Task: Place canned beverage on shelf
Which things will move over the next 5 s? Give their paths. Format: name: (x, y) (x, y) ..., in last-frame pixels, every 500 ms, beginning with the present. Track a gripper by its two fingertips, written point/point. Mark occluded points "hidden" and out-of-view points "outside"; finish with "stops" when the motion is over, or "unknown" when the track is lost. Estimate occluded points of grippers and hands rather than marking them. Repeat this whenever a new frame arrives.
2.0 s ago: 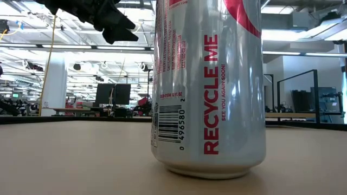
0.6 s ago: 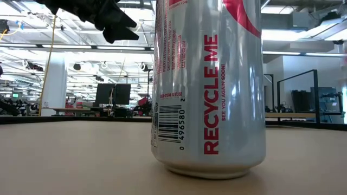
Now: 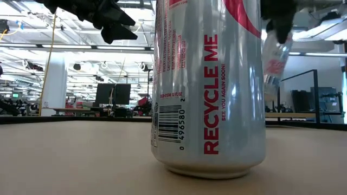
robot's left gripper: (137, 36)/(135, 23) (133, 26)/(130, 15) (133, 25)/(130, 14) (132, 25)/(130, 14) (132, 25)/(130, 14) (132, 26)/(130, 15) (132, 26)/(130, 15) (132, 26)/(130, 16) (131, 29)/(129, 19) stops
robot's right gripper: (281, 52)/(281, 59) (272, 73)/(273, 74) (249, 77)/(251, 76) (255, 82)/(256, 81) (257, 85)/(258, 85) (256, 85)/(258, 85) (257, 85)/(258, 85) (260, 75)/(261, 74) (265, 71)/(266, 71) (261, 88)/(261, 88) (253, 86)/(253, 86)

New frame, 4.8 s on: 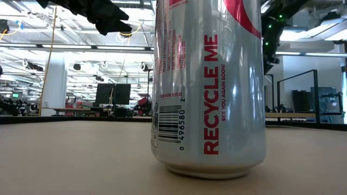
robot's left gripper: (131, 29)/(129, 19) (132, 28)/(129, 18) (131, 29)/(129, 18) (131, 29)/(129, 18) (128, 35)/(126, 22) (97, 33)/(86, 7) outside outside outside outside outside
robot's right gripper: (254, 87)/(254, 87) (251, 85)/(251, 85) (249, 85)/(249, 85) (245, 77)/(246, 77) (230, 49)/(230, 49) (217, 21)/(217, 22) outside outside outside outside outside

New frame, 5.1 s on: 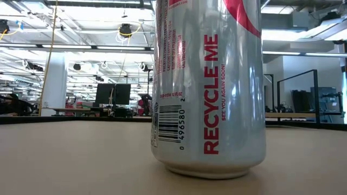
slim white and pink Celsius can: hidden hidden hidden hidden hidden hidden (45, 55) (77, 64) (110, 75) (112, 83) (125, 91)
robot's left gripper: outside outside outside outside outside outside outside (106, 43)/(87, 31) (119, 53)/(104, 46) (117, 62)/(102, 54) (122, 65)/(102, 56)
robot's right gripper: outside outside outside outside outside outside outside outside (207, 14)/(206, 15) (198, 16)/(198, 17) (199, 17)/(198, 17)

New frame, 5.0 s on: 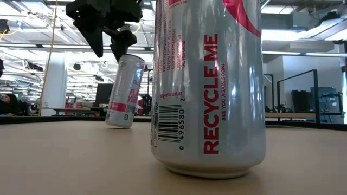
slim white and pink Celsius can: (125, 91) (118, 91) (119, 91) (119, 91) (119, 91) (119, 91) (119, 91) (119, 91) hidden hidden hidden
robot's left gripper: (122, 65)/(102, 56) (103, 61)/(88, 54) (112, 46)/(113, 39) (97, 64)/(99, 64) (102, 63)/(102, 63) (97, 67)/(97, 67) (95, 69)/(95, 69) (95, 71)/(95, 71) stops
robot's right gripper: (199, 17)/(198, 17) (193, 13)/(193, 13) (145, 27)/(145, 27) (119, 26)/(120, 31) (123, 26)/(122, 36) (116, 43)/(116, 53) (116, 44)/(116, 53) (110, 64)/(111, 70) (110, 65)/(111, 71) (120, 54)/(121, 63) outside/(173, 9)

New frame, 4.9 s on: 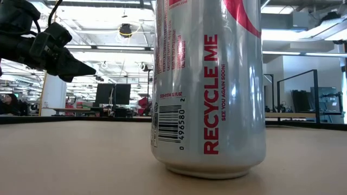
slim white and pink Celsius can: hidden (259, 60) (257, 77) (255, 89) hidden hidden hidden hidden hidden hidden hidden
robot's right gripper: (160, 5)/(158, 17) (229, 31)/(231, 37) (248, 67)/(256, 71) (241, 79)/(249, 81) (240, 80)/(249, 82) (239, 77)/(249, 80) (232, 51)/(241, 56) (209, 3)/(206, 24) (177, 40)/(182, 54) (170, 64)/(175, 75) (170, 64)/(175, 73)

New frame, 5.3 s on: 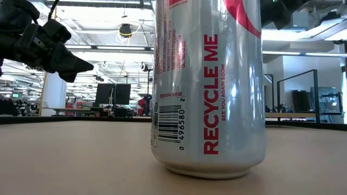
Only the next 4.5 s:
robot's right gripper: (172, 60)/(176, 69) (173, 47)/(176, 58) (174, 42)/(177, 57) (173, 50)/(180, 62) (171, 71)/(179, 78) (168, 82)/(178, 87) (172, 75)/(180, 81) (212, 23)/(215, 35) (248, 24)/(256, 30) (255, 54)/(267, 55)

